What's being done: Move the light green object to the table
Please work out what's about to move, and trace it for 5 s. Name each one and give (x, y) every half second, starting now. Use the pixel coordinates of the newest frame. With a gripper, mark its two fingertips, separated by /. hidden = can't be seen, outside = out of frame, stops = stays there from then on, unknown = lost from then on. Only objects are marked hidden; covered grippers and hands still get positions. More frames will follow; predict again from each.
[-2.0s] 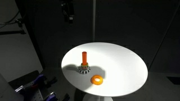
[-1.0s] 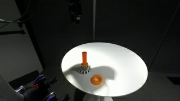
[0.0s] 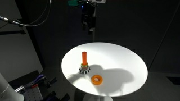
light green ring: (84, 65) (84, 65) (84, 65) (84, 65) (84, 65) (84, 65) (84, 65) (85, 65) (88, 65) (92, 64) (94, 62)
orange stacking peg with striped base: (84, 64) (84, 64) (84, 64) (84, 64) (84, 64) (84, 64) (84, 64) (85, 64) (88, 64) (92, 63) (94, 61)
gripper: (89, 35)/(84, 31) (90, 35)/(85, 31) (89, 41)/(83, 36) (88, 48)/(82, 43) (86, 50)/(80, 46) (86, 51)/(80, 48) (87, 55)/(80, 52) (87, 56)/(84, 54) (90, 55)/(87, 54) (95, 55)/(92, 53) (98, 53)/(95, 52)

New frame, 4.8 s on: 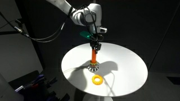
gripper: (96, 54)/(94, 52) (99, 53)/(96, 51) (101, 53)/(95, 49) (99, 55)/(94, 51) (98, 58)/(92, 53) (97, 60)/(91, 55) (98, 60)/(92, 56) (97, 62)/(91, 58) (97, 63)/(92, 59) (98, 63)/(92, 59) (97, 63)/(93, 59)

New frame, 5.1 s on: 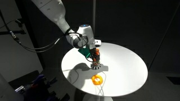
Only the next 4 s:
light green ring: (96, 61) (97, 61) (98, 56) (97, 48) (94, 45) (90, 47) (88, 54) (78, 71) (79, 73)
gripper: (97, 62)/(93, 59) (98, 62)/(94, 59) (99, 58)/(95, 55) (99, 51)/(95, 48) (95, 44)/(91, 41) (90, 49)/(86, 46) (90, 55)/(86, 52) (91, 59)/(86, 54) (91, 62)/(85, 57)

